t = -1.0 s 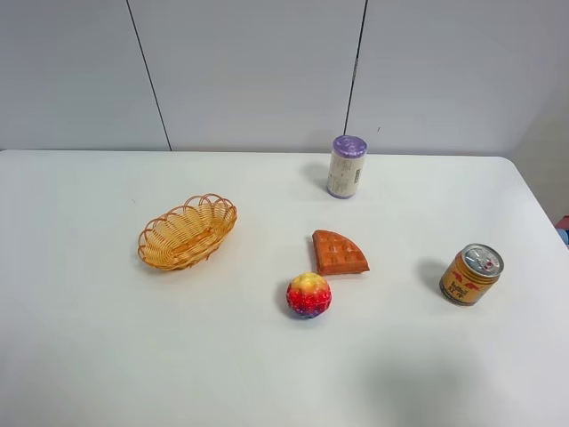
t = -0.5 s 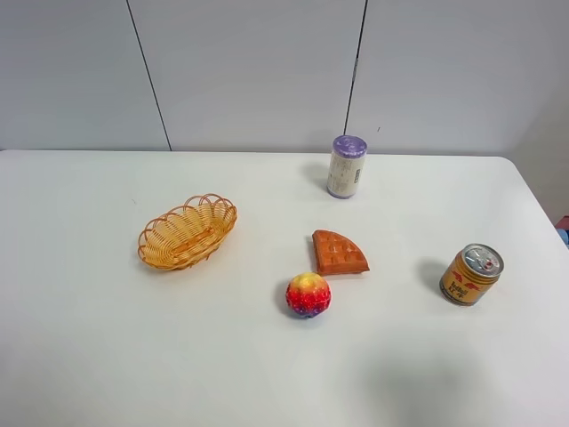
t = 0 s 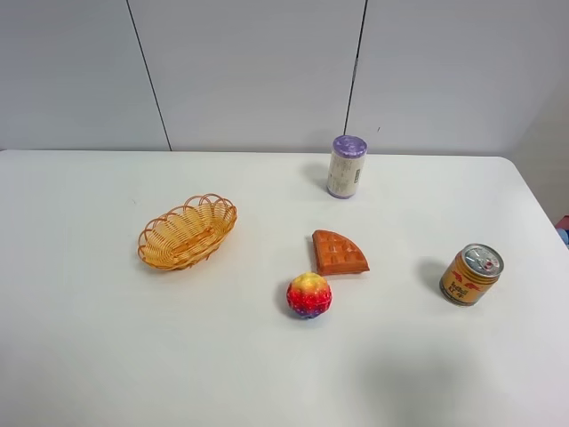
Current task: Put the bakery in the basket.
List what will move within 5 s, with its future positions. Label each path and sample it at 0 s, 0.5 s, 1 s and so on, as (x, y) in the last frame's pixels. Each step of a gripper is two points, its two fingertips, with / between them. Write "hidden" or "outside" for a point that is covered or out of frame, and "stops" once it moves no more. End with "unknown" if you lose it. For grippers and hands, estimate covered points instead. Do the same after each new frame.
brown waffle wedge: (338, 254) (338, 254) (338, 254) (338, 254) (338, 254) (317, 249) (260, 236) (203, 222) (184, 228) (179, 234) (179, 235)
black robot gripper: outside (471, 193)/(513, 181) (381, 220)/(424, 205) (328, 244)/(375, 225) (314, 255)/(358, 238) (295, 257)/(337, 242) (235, 244)/(279, 227) (176, 230)/(221, 211) (161, 228)/(207, 210) (169, 192)/(213, 171) outside

